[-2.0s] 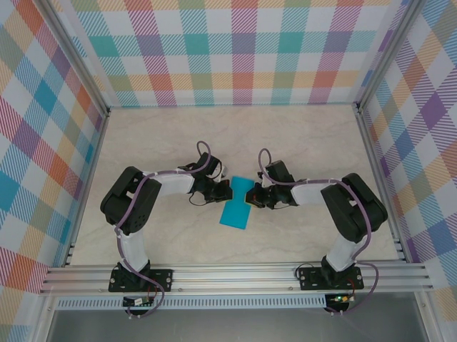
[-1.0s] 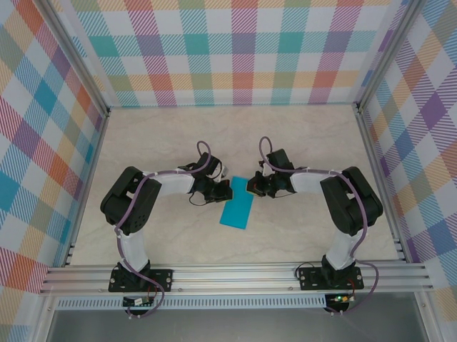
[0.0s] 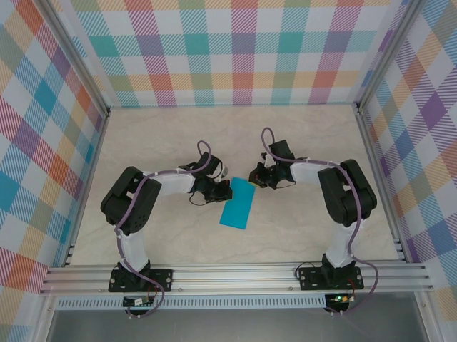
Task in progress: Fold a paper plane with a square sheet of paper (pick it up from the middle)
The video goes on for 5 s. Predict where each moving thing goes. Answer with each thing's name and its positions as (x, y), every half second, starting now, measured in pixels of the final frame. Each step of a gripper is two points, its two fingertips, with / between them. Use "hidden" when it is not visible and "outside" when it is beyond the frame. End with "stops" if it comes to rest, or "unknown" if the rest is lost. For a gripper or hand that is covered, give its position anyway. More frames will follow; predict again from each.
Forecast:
robot's right gripper: (249, 181)/(249, 181) (250, 183)/(250, 183) (251, 181)/(251, 181) (254, 175)/(254, 175) (240, 209)/(241, 209) (240, 226)/(240, 226) (239, 222)/(240, 222) (242, 227)/(242, 227) (242, 206)/(242, 206) (243, 208)/(244, 208) (243, 201)/(244, 201)

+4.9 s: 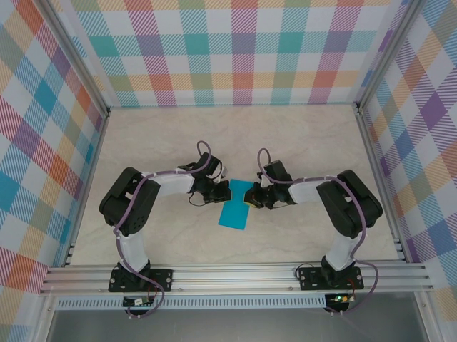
robot's left gripper: (230, 200)/(230, 200) (230, 200)/(230, 200) (230, 200)/(230, 200) (230, 200)/(230, 200) (225, 205)/(225, 205) (217, 199)/(221, 198) (209, 202)/(215, 200) (210, 204)/(218, 199) (211, 205)/(219, 201) stops
robot's right gripper: (243, 201)/(244, 201) (246, 189)/(247, 190) (247, 186)/(247, 186) (247, 181)/(247, 182) (250, 174)/(252, 175) (265, 176)/(278, 180) (256, 199)/(263, 203) (239, 214)/(246, 217) stops

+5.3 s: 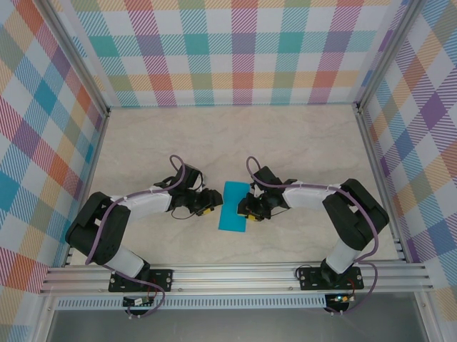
robot's left gripper: (214, 208)/(222, 204) (215, 210)/(224, 205) (217, 211)/(226, 206) (217, 210)/(226, 206) (218, 211)/(228, 207) (219, 213)/(229, 208) (221, 214)/(231, 209) (223, 213)/(232, 208) (227, 209)/(232, 206) (229, 206)/(229, 206) (227, 207)/(227, 207)
robot's right gripper: (239, 214)/(245, 217) (240, 215)/(247, 218) (240, 213)/(247, 216) (239, 215)/(246, 218) (239, 215)/(246, 218) (239, 215)/(246, 218) (240, 215)/(246, 218) (239, 215)/(246, 218) (240, 212)/(248, 215) (247, 204)/(258, 207) (251, 204)/(263, 207)

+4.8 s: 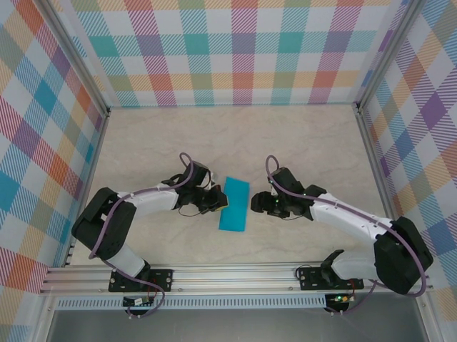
robot's left gripper: (228, 205)/(228, 205) (226, 209)/(226, 209) (225, 210)/(225, 210) (225, 211)/(225, 211) (227, 208)/(227, 208) (227, 208)/(227, 208) (227, 207)/(227, 207) (226, 207)/(226, 207) (226, 207)/(226, 207) (225, 208)/(226, 208) (213, 209)/(225, 203)
robot's right gripper: (253, 206)/(266, 209) (249, 201)/(262, 205) (251, 199)/(264, 204) (257, 205)/(272, 209) (244, 221)/(262, 219) (223, 233)/(242, 223) (217, 231)/(233, 221) (214, 231)/(232, 221) (218, 225)/(229, 220) (224, 224)/(229, 222) (233, 224)/(234, 224)

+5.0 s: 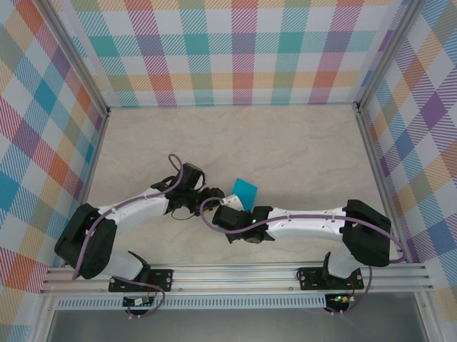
robot's left gripper: (213, 209)/(225, 203) (204, 210)/(216, 204) (206, 210)/(217, 205) (208, 211)/(217, 207) (211, 210)/(218, 207) (211, 210)/(217, 207) (213, 209)/(217, 207) (220, 210)/(222, 209) (232, 209)/(232, 209) (236, 210)/(236, 210) (236, 212)/(236, 212)
robot's right gripper: (234, 224)/(234, 224) (237, 221)/(238, 221) (242, 221)/(243, 221) (243, 217)/(244, 216) stops

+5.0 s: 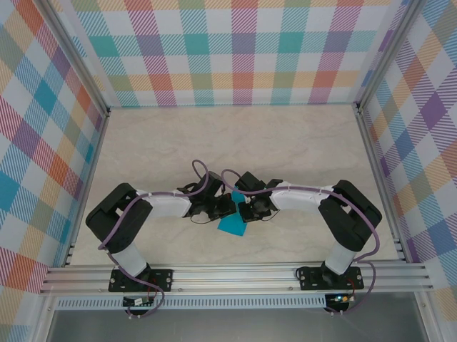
robot's right gripper: (246, 217)/(247, 217) (244, 217)/(248, 216) (241, 215)/(245, 215) (236, 225)/(239, 225) (236, 226)/(239, 227) (239, 231)/(243, 232) (236, 227)/(239, 228) (239, 234)/(242, 235) (235, 228)/(237, 229) (241, 237)/(243, 238) (244, 235)/(248, 236)

